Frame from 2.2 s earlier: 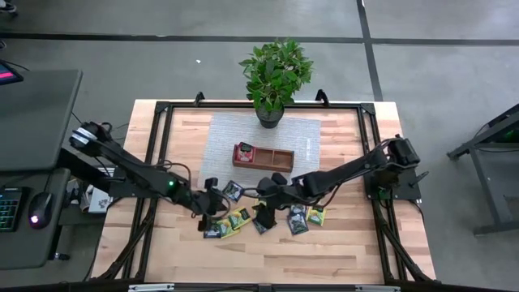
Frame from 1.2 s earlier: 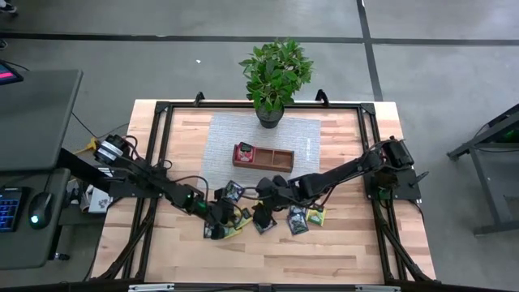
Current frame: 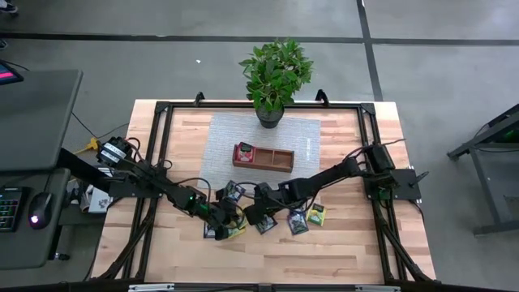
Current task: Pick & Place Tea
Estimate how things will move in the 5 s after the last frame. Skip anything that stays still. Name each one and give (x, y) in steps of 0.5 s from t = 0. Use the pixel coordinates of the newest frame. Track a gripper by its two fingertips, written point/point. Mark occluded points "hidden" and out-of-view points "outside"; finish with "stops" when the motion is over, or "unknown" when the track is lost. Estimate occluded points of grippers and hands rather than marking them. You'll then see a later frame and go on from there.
robot's left gripper: (234, 215)/(234, 217) (234, 215)/(235, 217) (235, 216)/(235, 217) (235, 217)/(235, 218) (230, 213)/(230, 215) (226, 202)/(226, 203) (226, 201)/(226, 202) (224, 188)/(224, 190) (217, 176)/(217, 178) stops
robot's right gripper: (249, 218)/(257, 214) (245, 221)/(253, 218) (245, 221)/(251, 218) (249, 219)/(249, 219) (250, 219)/(250, 219) (251, 209)/(251, 209) (267, 170)/(267, 170) (275, 153)/(275, 153) (270, 146)/(271, 146) (269, 148)/(269, 148) (270, 154)/(270, 154)

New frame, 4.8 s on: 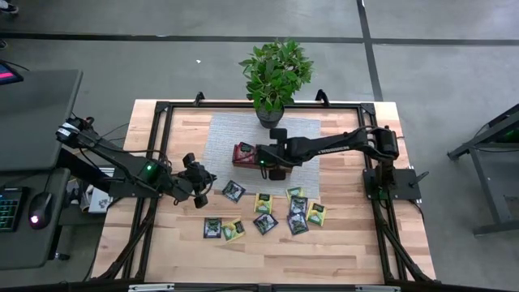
robot's left gripper: (216, 176)/(217, 178) (216, 177)/(217, 178) (216, 179)/(217, 180) (216, 179)/(217, 181) (217, 184)/(218, 185) (221, 187)/(221, 188) (224, 181)/(225, 184) (222, 181)/(224, 188) (220, 181)/(223, 187) (223, 184)/(227, 189) (228, 188)/(232, 193)
robot's right gripper: (272, 152)/(272, 152) (268, 156)/(268, 154) (269, 151)/(270, 144) (268, 144)/(271, 137) (247, 176)/(248, 169) (243, 184)/(244, 183) (238, 192)/(238, 192) (238, 195)/(238, 195) stops

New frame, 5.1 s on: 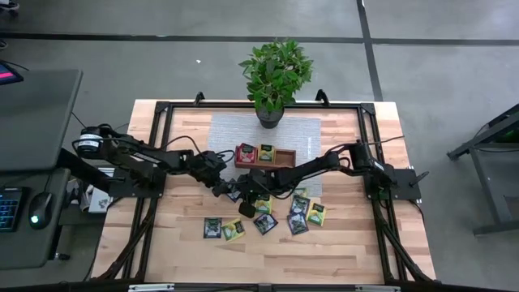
black tea packet: (236, 191) (235, 191) (235, 191) (236, 187) (237, 186) (238, 182) (239, 180) (239, 179) (240, 178) (241, 178) (247, 175)
robot's left gripper: (228, 188)/(232, 193) (229, 190)/(230, 191) (230, 190)/(230, 190) (231, 188)/(231, 188) (231, 187)/(231, 187) (232, 179)/(232, 179) (232, 179)/(232, 179) (233, 178)/(233, 178) (235, 177)/(235, 177) (235, 177)/(235, 177) (231, 174)/(230, 179)
robot's right gripper: (241, 196)/(241, 196) (241, 196)/(241, 196) (238, 196)/(238, 195) (236, 187)/(237, 182) (237, 179)/(240, 171) (238, 180)/(240, 171) (238, 178)/(239, 172) (236, 175)/(236, 174) (236, 175)/(236, 174) (236, 172)/(236, 172) (246, 174)/(246, 174)

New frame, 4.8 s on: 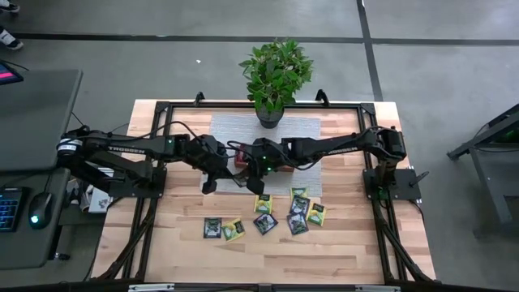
black tea packet: (242, 178) (255, 170) (280, 153) (281, 149) (281, 146) (282, 152) stops
robot's left gripper: (232, 177)/(232, 178) (224, 169)/(223, 179) (212, 166)/(213, 175) (222, 165)/(221, 175) (227, 163)/(226, 173) (229, 164)/(229, 174) (229, 164)/(229, 174) (229, 164)/(228, 174) (229, 166)/(228, 175) (226, 174)/(225, 183) (221, 196)/(220, 206)
robot's right gripper: (241, 174)/(241, 174) (254, 170)/(254, 170) (277, 159)/(277, 159) (283, 146)/(283, 146) (282, 142)/(282, 142) (284, 147)/(284, 147) (286, 148)/(286, 148) (286, 146)/(287, 144) (285, 147)/(288, 141) (282, 161)/(284, 155) (280, 176)/(282, 169)

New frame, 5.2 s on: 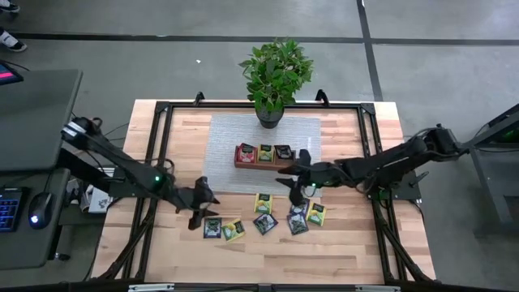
robot's left gripper: (220, 204)/(219, 215) (226, 215)/(224, 226) (229, 227)/(228, 238) (230, 221)/(231, 232) stops
robot's right gripper: (275, 179)/(277, 172) (256, 202)/(258, 195) (257, 209)/(260, 202) (259, 214)/(261, 206) (258, 214)/(260, 207) (257, 215)/(259, 208) (257, 226)/(259, 220) (249, 225)/(252, 220) (248, 229)/(254, 221) (244, 234)/(250, 225) (241, 238)/(247, 228)

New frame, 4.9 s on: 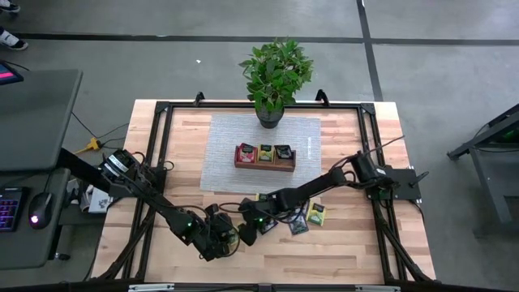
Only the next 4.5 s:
yellow tea packet: (237, 233) (237, 233) (237, 233) (237, 233) (237, 233) (238, 235) hidden hidden hidden (263, 154)
robot's left gripper: (226, 221)/(229, 231) (226, 221)/(229, 231) (226, 221)/(229, 231) (227, 221)/(230, 231) (227, 221)/(229, 232) (223, 211)/(225, 222) (211, 193)/(214, 203) (207, 191)/(211, 201) (205, 193)/(209, 202) (204, 183)/(208, 192)
robot's right gripper: (242, 237)/(248, 228) (240, 240)/(246, 231) (239, 238)/(244, 232) (243, 235)/(243, 235) (243, 235)/(243, 235) (244, 234)/(244, 234) (248, 222)/(248, 222) (257, 193)/(257, 193) (267, 162)/(267, 162) (270, 142)/(270, 142)

